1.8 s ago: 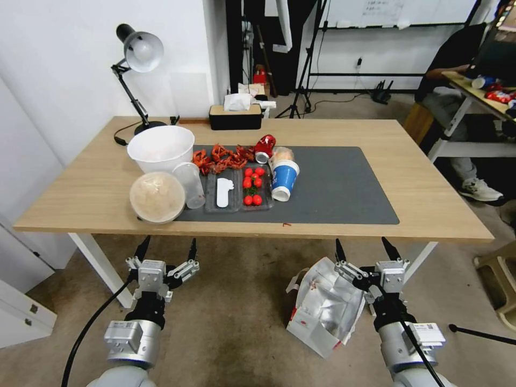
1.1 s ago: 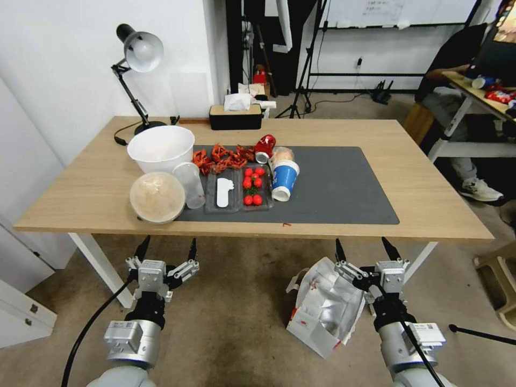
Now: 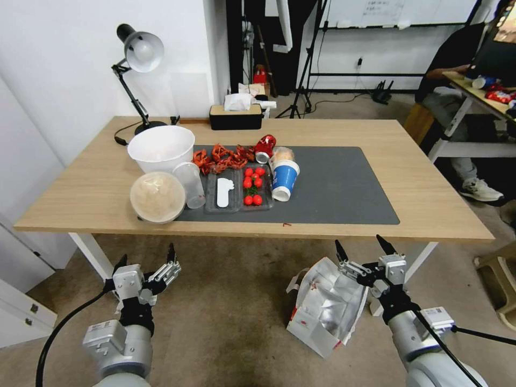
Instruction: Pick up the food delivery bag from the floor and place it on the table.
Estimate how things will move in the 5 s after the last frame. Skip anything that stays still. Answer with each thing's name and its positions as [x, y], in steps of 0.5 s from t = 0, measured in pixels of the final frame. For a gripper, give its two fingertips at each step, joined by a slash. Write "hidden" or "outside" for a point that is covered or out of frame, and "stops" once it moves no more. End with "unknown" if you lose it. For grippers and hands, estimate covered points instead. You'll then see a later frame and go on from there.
white and red delivery bag: [326, 308] [326, 308] [326, 307] [328, 305] [328, 304] [329, 302] [331, 299] [332, 297] [333, 295] [334, 293] [335, 290]
robot's left gripper: [128, 255]/[172, 244] [137, 259]/[178, 248] [141, 256]/[181, 246] [142, 254]/[183, 247] [143, 255]/[185, 248] [145, 255]/[186, 249] [145, 254]/[187, 248] [148, 254]/[189, 248] [148, 255]/[188, 249] stops
robot's right gripper: [377, 236]/[337, 241] [378, 238]/[338, 242] [377, 242]/[336, 245] [377, 243]/[336, 246] [377, 246]/[337, 248] [378, 249]/[337, 251] stops

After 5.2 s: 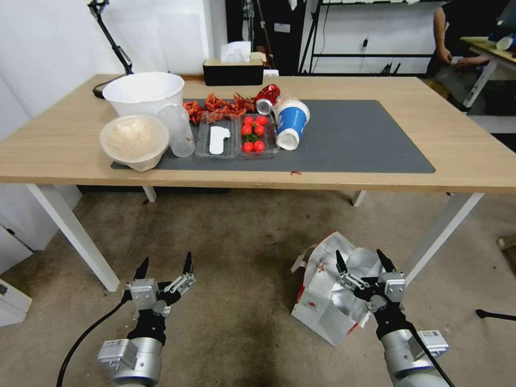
white and red delivery bag: [335, 289] [337, 287] [339, 284] [341, 282] [343, 279] [345, 276] [347, 272] [350, 269] [351, 268] stops
robot's right gripper: [377, 251]/[338, 252] [377, 250]/[338, 251] [378, 251]/[339, 251] [379, 251]/[339, 252] [379, 249]/[339, 249] [377, 248]/[338, 249] [376, 248]/[337, 249] [377, 248]/[338, 248] [378, 247]/[338, 248] [378, 247]/[338, 248] [431, 237]/[388, 231]

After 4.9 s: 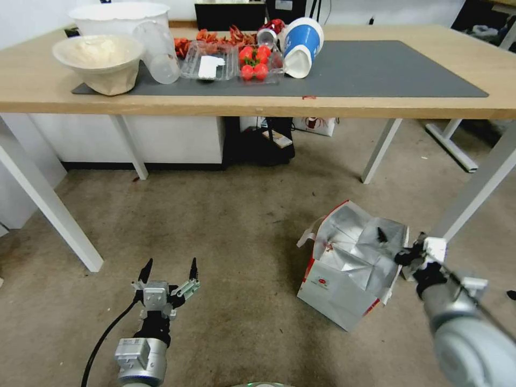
white and red delivery bag: [352, 265] [352, 265] [351, 264] [352, 265] [352, 265] [352, 266] [354, 266] [352, 264] [341, 283] [330, 302] [321, 318]
robot's left gripper: [154, 259]/[195, 258] [169, 259]/[208, 259] [169, 260]/[209, 259] [163, 257]/[203, 256] [162, 258]/[202, 257] [161, 259]/[201, 257] [159, 259]/[200, 256] [158, 259]/[198, 256] [150, 254]/[191, 250] [149, 251]/[190, 245] [148, 249]/[190, 243]
robot's right gripper: [421, 233]/[379, 229] [446, 269]/[403, 256] [437, 265]/[396, 254] [437, 258]/[395, 247] [414, 264]/[378, 254] [405, 269]/[380, 261] [394, 269]/[390, 267] [384, 252]/[384, 252] [343, 228]/[343, 229] [339, 247]/[339, 247] [323, 244]/[323, 244]

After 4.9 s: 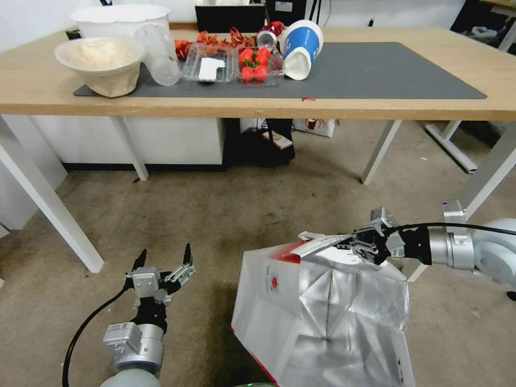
white and red delivery bag: [321, 318] [320, 321] [319, 325] [318, 329] stops
robot's right gripper: [325, 242]/[325, 242] [321, 249]/[321, 249] [318, 254]/[318, 254] [317, 254]/[317, 254] stops

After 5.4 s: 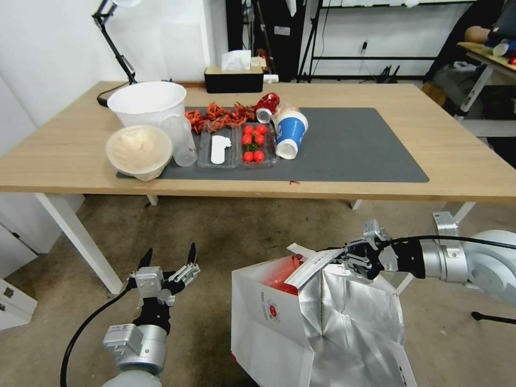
white and red delivery bag: [317, 331] [317, 331] [316, 331] [315, 332] [315, 332] [315, 332] [315, 332] [315, 332] [315, 332] [313, 330] [305, 318]
robot's right gripper: [315, 256]/[315, 256] [315, 256]/[315, 256] [314, 257]/[314, 257] [314, 257]/[314, 257] [313, 257]/[313, 257] [313, 258]/[313, 258] [313, 258]/[313, 258] [313, 258]/[313, 258] [313, 257]/[313, 257] [312, 256]/[312, 256] [312, 240]/[312, 240]

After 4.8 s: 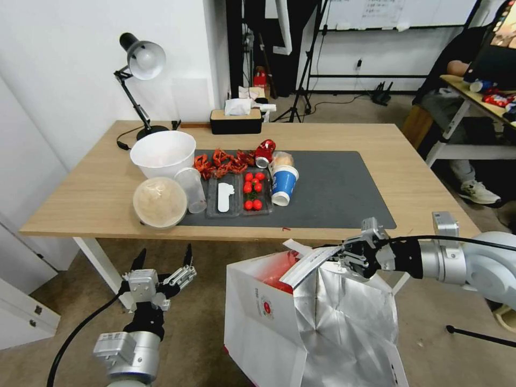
white and red delivery bag: [311, 327] [297, 305] [286, 248] [292, 163] [324, 131] [359, 137] [370, 141] [365, 140] [371, 143] [377, 145] [372, 147]
robot's right gripper: [311, 253]/[311, 253] [309, 223]/[309, 223] [316, 166]/[316, 167] [353, 86]/[353, 86] [411, 72]/[411, 72] [426, 85]/[426, 85] [429, 97]/[429, 97] [425, 130]/[425, 130] [430, 143]/[430, 142] [437, 142]/[437, 142] [432, 146]/[432, 145]

